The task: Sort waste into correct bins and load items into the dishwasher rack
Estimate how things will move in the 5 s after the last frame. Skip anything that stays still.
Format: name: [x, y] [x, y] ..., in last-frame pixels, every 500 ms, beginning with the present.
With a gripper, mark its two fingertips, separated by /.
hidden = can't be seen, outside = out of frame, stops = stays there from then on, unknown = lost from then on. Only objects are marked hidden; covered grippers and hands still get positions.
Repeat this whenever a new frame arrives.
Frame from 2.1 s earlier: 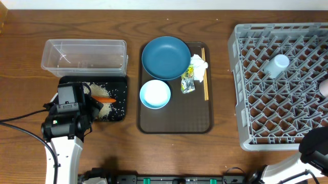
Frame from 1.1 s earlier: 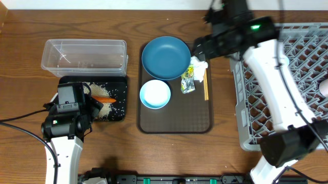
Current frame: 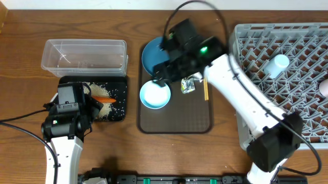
small light blue bowl: [155, 94] hidden [155, 94] [155, 94] [157, 96] [160, 99] [162, 100] [162, 100] stops
robot's right gripper: [154, 80]/[176, 72] [135, 108]/[151, 95] [141, 112]/[153, 98] [146, 115]/[153, 106] [148, 112]/[152, 108] [152, 110]/[152, 110] [153, 106]/[153, 106] [191, 70]/[191, 70] [156, 105]/[167, 95] [154, 119]/[159, 115] [156, 113]/[156, 113]

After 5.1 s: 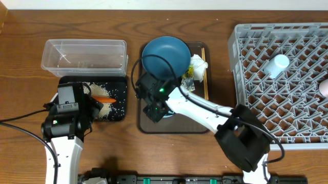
small light blue bowl: [163, 103] [163, 99] [160, 103] [160, 103] [160, 103] [160, 103] [161, 103] [162, 99] [166, 86] [194, 68] [249, 49]
robot's right gripper: [155, 113]/[155, 113] [177, 74]/[177, 74] [194, 74]/[204, 71] [166, 104]/[178, 100] [147, 118]/[165, 103] [151, 122]/[158, 113] [155, 115]/[155, 115] [148, 105]/[148, 105] [156, 87]/[156, 87] [183, 63]/[183, 63] [243, 38]/[243, 38]

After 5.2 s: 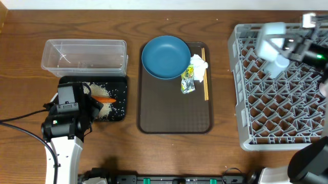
small light blue bowl: [271, 41] [308, 49] [310, 52] [310, 52] [308, 46] [305, 45] [309, 49] [311, 53] hidden hidden hidden
robot's right gripper: [268, 37]/[268, 37] [305, 42]/[305, 42] [307, 44]/[307, 44] [308, 43]/[308, 43] [305, 42]/[305, 42] [300, 39]/[300, 39] [308, 44]/[308, 44] [317, 44]/[317, 49] outside [311, 45]/[318, 52] [238, 41]/[254, 46]

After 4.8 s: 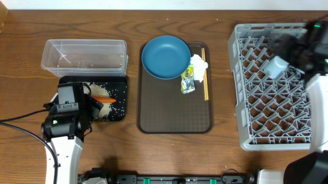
dark blue plate: [166, 57] [166, 57] [166, 57] [166, 56] [166, 57] [173, 61] [176, 63] [179, 48] [200, 47] [229, 62] [258, 76]
yellow-green snack wrapper: [188, 79] [188, 79] [188, 79] [188, 79] [188, 80] hidden hidden [192, 84] stops
robot's right gripper: [273, 42]/[284, 48] [189, 50]/[206, 47] [154, 72]/[170, 62] [150, 80]/[164, 68] [153, 82]/[162, 75] [157, 78]/[157, 78] [156, 77]/[156, 77] [162, 49]/[162, 49] [196, 35]/[196, 35] [231, 45]/[231, 45] [257, 56]/[257, 56]

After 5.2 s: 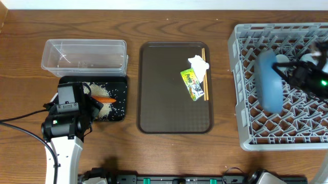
dark blue plate: [269, 82] [275, 94] [278, 101] [277, 101] [277, 101] [277, 101] [277, 101] [277, 101] [281, 97] [284, 93] [279, 85]
robot's right gripper: [274, 66]/[274, 66] [294, 82]/[294, 82] [287, 81]/[289, 84] [260, 86]/[274, 93] [267, 94]/[281, 102] [245, 88]/[257, 93] [252, 82]/[265, 88] [254, 79]/[265, 86] [256, 83]/[264, 88] [266, 81]/[266, 81] [256, 66]/[256, 66]

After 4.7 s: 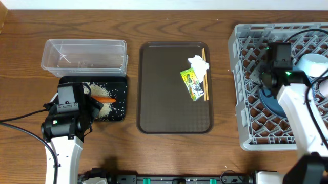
dark blue plate: [285, 91] [274, 82] [266, 76] [258, 70] [257, 69] [263, 72] [268, 75] [273, 80] [277, 92] [281, 96] [286, 102]
robot's right gripper: [261, 75]/[261, 75] [257, 65]/[257, 65] [249, 61]/[249, 61] [245, 53]/[245, 53] [262, 62]/[262, 62] [268, 62]/[268, 62] [270, 62]/[270, 62] [279, 67]/[279, 67] [284, 76]/[284, 76] [287, 77]/[293, 87] [303, 83]/[312, 96]

